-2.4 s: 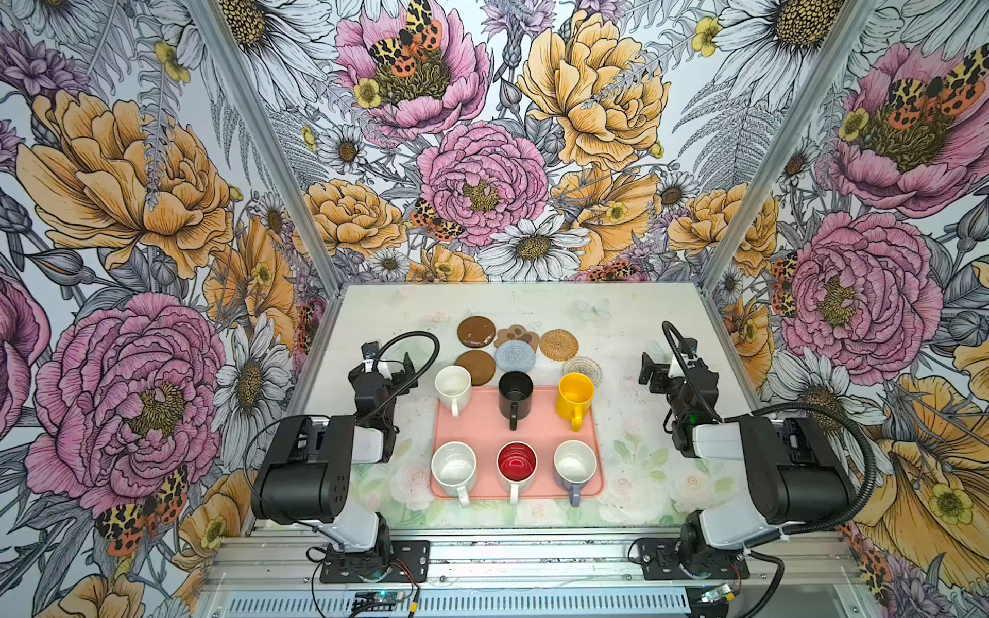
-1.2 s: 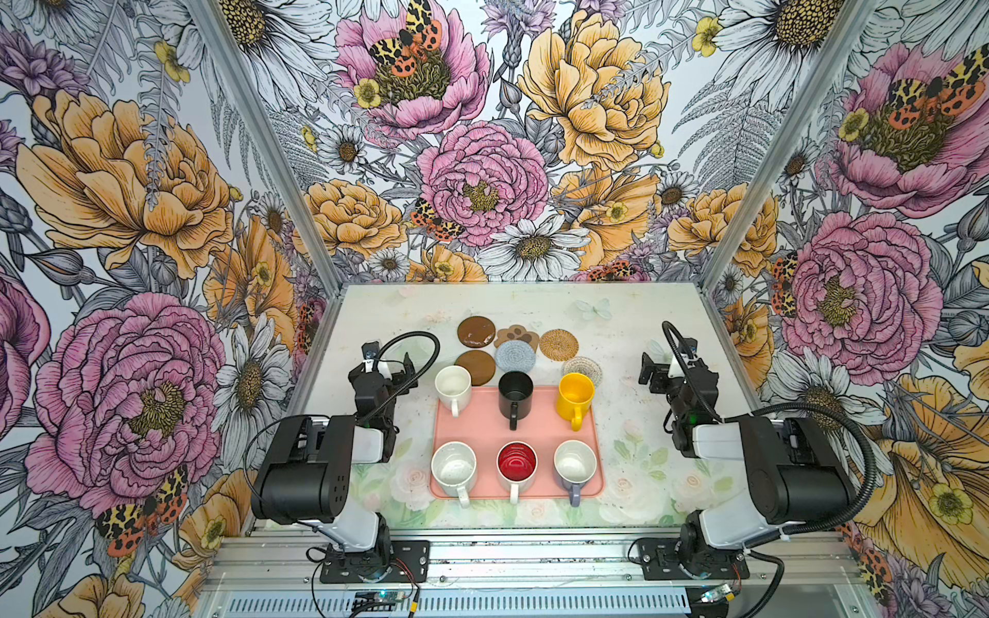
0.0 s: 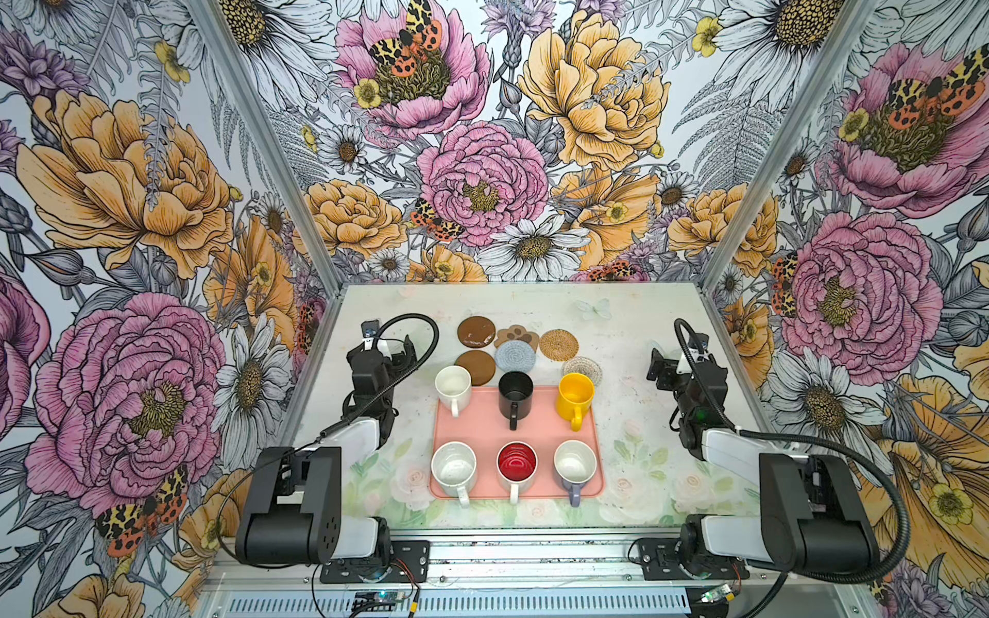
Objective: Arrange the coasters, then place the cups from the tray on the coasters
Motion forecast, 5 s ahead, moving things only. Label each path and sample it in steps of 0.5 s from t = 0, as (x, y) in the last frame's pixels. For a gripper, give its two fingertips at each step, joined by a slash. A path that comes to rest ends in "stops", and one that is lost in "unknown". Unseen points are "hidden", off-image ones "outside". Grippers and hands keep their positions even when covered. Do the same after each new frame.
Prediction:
pale woven round coaster: (583, 372) (583, 372) (583, 372) (583, 372) (583, 372) (595, 371) (610, 366) (620, 358) stops
left gripper: (410, 337)/(388, 340) (451, 332)/(434, 333) (470, 330)/(456, 330) stops
right gripper: (652, 351)/(674, 355) (609, 353)/(620, 348) (584, 359)/(589, 349) (582, 369)/(585, 359) (585, 374)/(587, 363) (598, 371)/(599, 360) (611, 361)/(613, 350) (619, 348)/(620, 338) (605, 330)/(606, 319) (563, 332)/(564, 321) (550, 342)/(551, 333)

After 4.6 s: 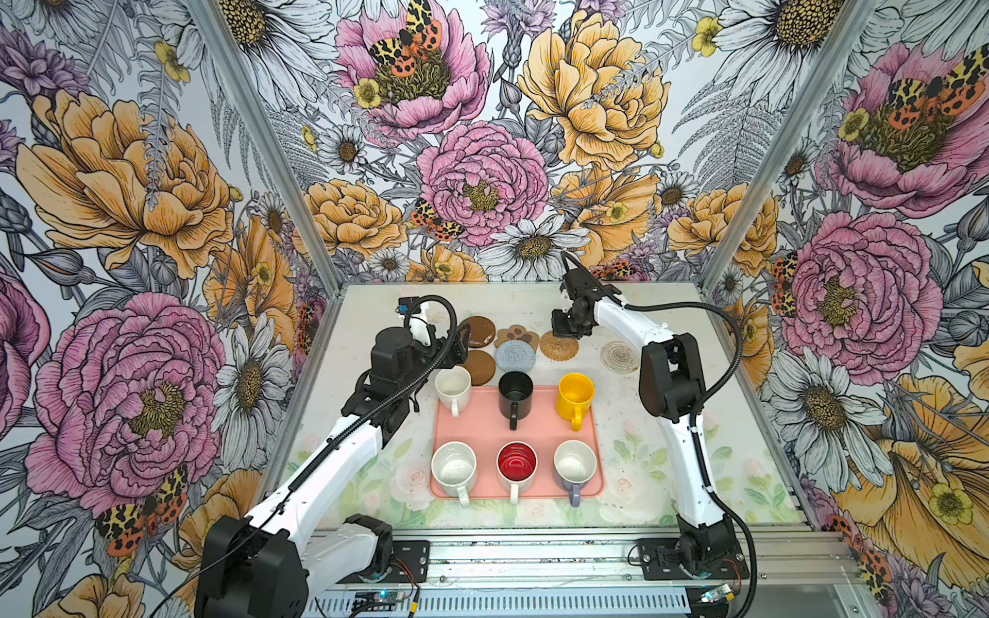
tan wicker round coaster: (558, 345) (558, 348) (570, 354) (586, 357) stops
left gripper: (468, 328)/(454, 329) (468, 328)/(454, 329) (467, 331)/(453, 332) (467, 332)/(453, 334) (470, 331)/(456, 332) (484, 322)/(470, 323) (494, 336)/(479, 334) (495, 356)/(483, 352) (496, 365)/(484, 360) (496, 370)/(485, 364) (489, 370)/(478, 364)
right gripper: (553, 334)/(555, 323) (549, 345)/(550, 335) (558, 353)/(558, 342) (574, 354)/(574, 343) (574, 349)/(574, 338) (562, 322)/(564, 312) (564, 330)/(567, 319) (568, 338)/(571, 326) stops

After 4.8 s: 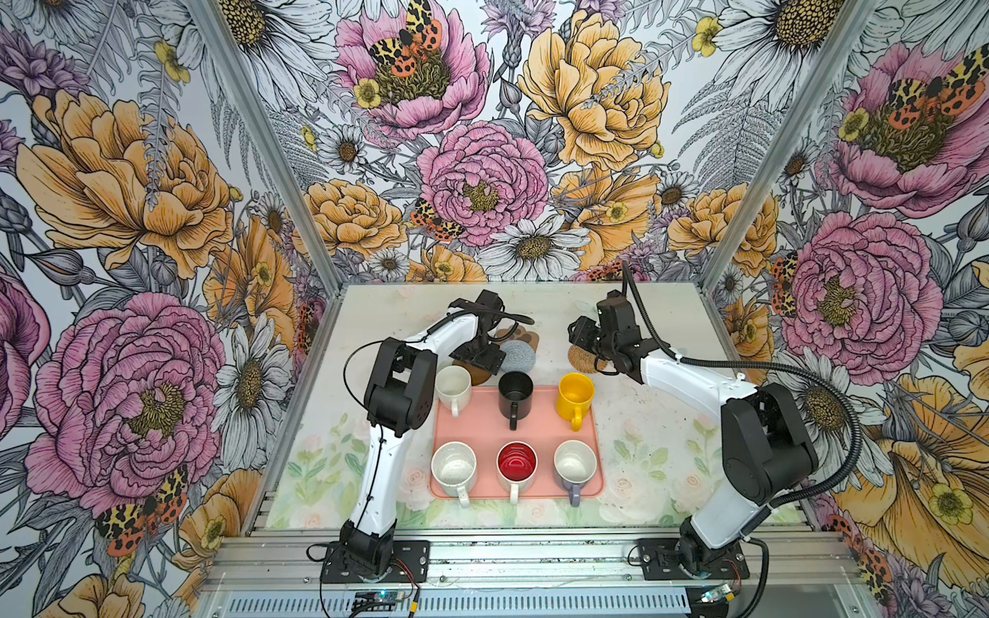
matte brown round coaster: (471, 368) (458, 363) (442, 359) (429, 353) (425, 349) (424, 348) hidden (423, 348) stops
left gripper: (494, 372)/(484, 366) (482, 367)/(470, 362) (468, 360)/(455, 357) (456, 353)/(443, 351) (454, 344)/(442, 342) (462, 330)/(449, 328) (499, 320)/(486, 318) (515, 323)/(503, 320) (508, 324)/(495, 321) (505, 327)/(493, 324) (502, 331)/(490, 328)

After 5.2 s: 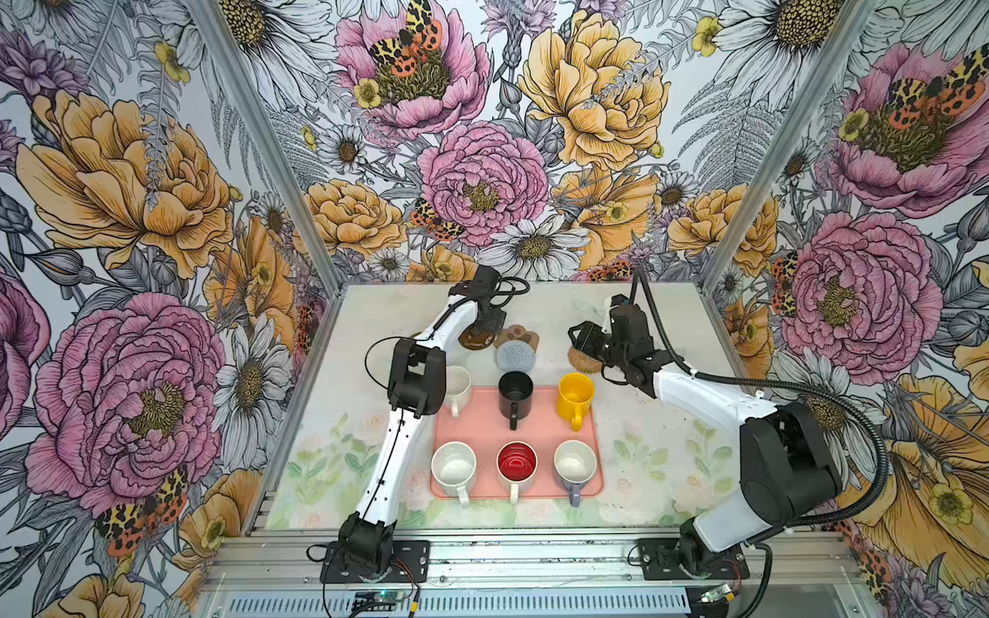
glossy dark brown round coaster: (476, 335) (471, 341) (462, 346) (454, 348) stops
left gripper: (501, 332)/(488, 329) (496, 338)/(484, 335) (488, 345)/(476, 341) (481, 346)/(468, 343) (479, 349)/(467, 344) (483, 334)/(469, 331) (496, 322)/(483, 320) (499, 336)/(488, 334) (499, 346)/(490, 345) (502, 354)/(493, 353) (505, 356)/(496, 355)
right gripper: (572, 345)/(569, 331) (572, 345)/(569, 331) (570, 345)/(567, 331) (570, 345)/(567, 331) (569, 345)/(566, 331) (560, 340)/(554, 327) (545, 330)/(538, 319) (543, 330)/(533, 321) (547, 343)/(538, 337) (546, 354)/(535, 349) (543, 359)/(532, 355)

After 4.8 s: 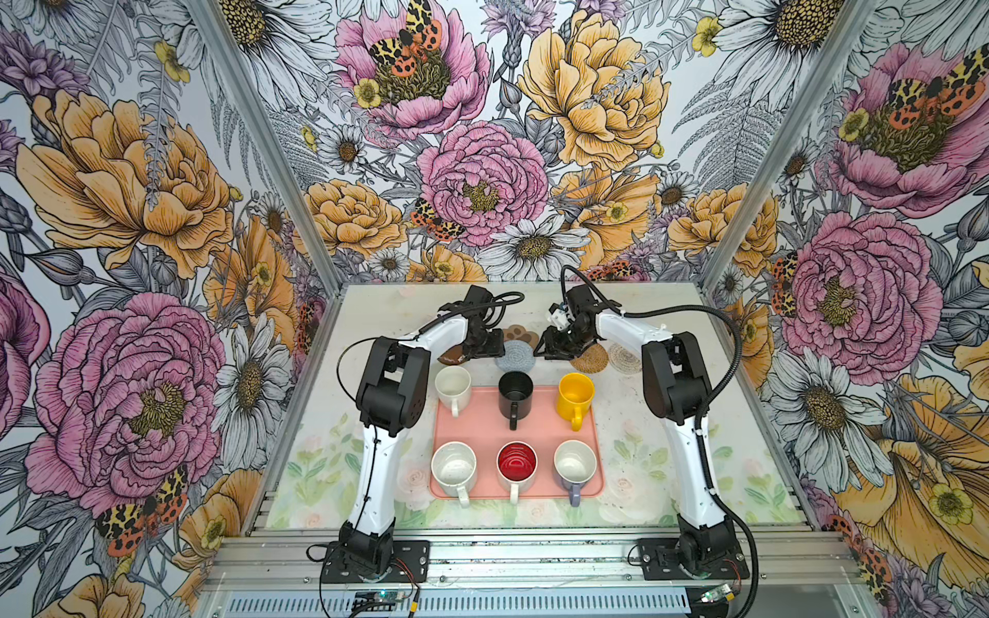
blue-grey round coaster: (515, 357) (515, 357) (515, 357) (519, 357) (525, 357) (536, 357) (542, 354) stops
left gripper: (504, 355)/(494, 354) (506, 357)/(497, 356) (510, 358)/(500, 357) (514, 357)/(504, 356) (521, 354)/(512, 354) (530, 355)/(521, 354) (536, 354)/(527, 354) (538, 355)/(529, 355) (540, 356)/(531, 356) (542, 338)/(532, 338) (540, 333)/(530, 331)
right gripper: (544, 358)/(533, 354) (541, 360)/(531, 356) (540, 362)/(531, 359) (545, 364)/(535, 361) (552, 365)/(541, 362) (562, 365)/(552, 362) (569, 362)/(558, 358) stops

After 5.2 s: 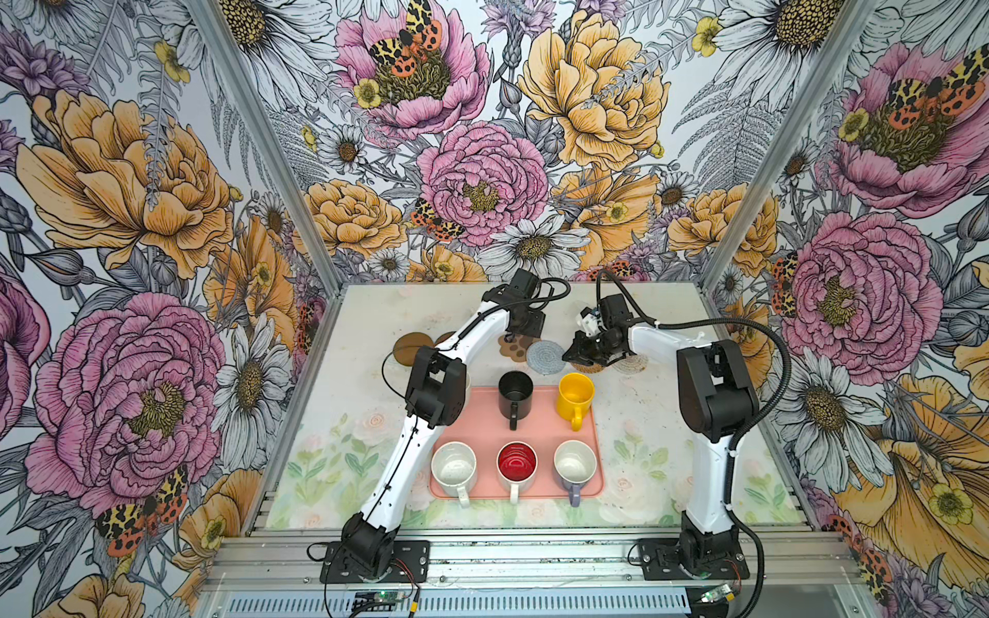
left gripper: (539, 338)/(529, 335) (547, 341)/(534, 338) (548, 347)/(536, 342) (548, 347)/(535, 342) (541, 346)/(529, 341) (523, 346)/(512, 341) (508, 338)/(497, 335) (501, 322)/(488, 320) (511, 346)/(500, 345) stops
right gripper: (573, 363)/(562, 358) (573, 365)/(562, 361) (573, 365)/(562, 362) (573, 366)/(562, 363) (571, 365)/(560, 361) (563, 358)/(552, 354) (549, 351)/(538, 344) (543, 350)/(534, 344) (549, 354)/(540, 349) (555, 356)/(545, 352) (561, 357)/(551, 352)

